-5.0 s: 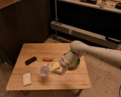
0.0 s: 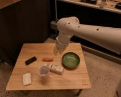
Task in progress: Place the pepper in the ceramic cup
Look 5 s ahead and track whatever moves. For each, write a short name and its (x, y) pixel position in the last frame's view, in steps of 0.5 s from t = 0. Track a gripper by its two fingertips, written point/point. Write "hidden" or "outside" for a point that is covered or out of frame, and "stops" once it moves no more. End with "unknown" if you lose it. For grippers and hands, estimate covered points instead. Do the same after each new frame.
robot's right gripper: (52, 55)/(64, 51) (53, 59)/(62, 56) (52, 57)/(63, 49) (52, 52)/(61, 45) (51, 54)/(58, 46) (49, 55)/(55, 47) (51, 56)/(57, 48) (49, 55)/(55, 47) (48, 55)/(54, 48) (49, 56)/(54, 48) (49, 57)/(54, 49)

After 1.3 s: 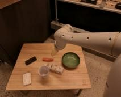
robot's right gripper: (52, 54)/(62, 46) (51, 52)/(59, 45) (50, 55)/(56, 48) (50, 55)/(57, 48) (48, 55)/(55, 47) (49, 55)/(55, 48) (49, 56)/(55, 48) (49, 56)/(54, 49) (49, 57)/(54, 49) (49, 58)/(54, 50) (49, 58)/(54, 50)

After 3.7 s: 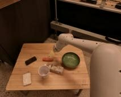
robot's right gripper: (49, 57)/(54, 49) (49, 57)/(54, 49) (49, 58)/(54, 50) (49, 59)/(54, 51) (49, 59)/(54, 52) (48, 60)/(54, 52) (48, 61)/(54, 53) (48, 62)/(54, 54) (48, 62)/(54, 54) stops

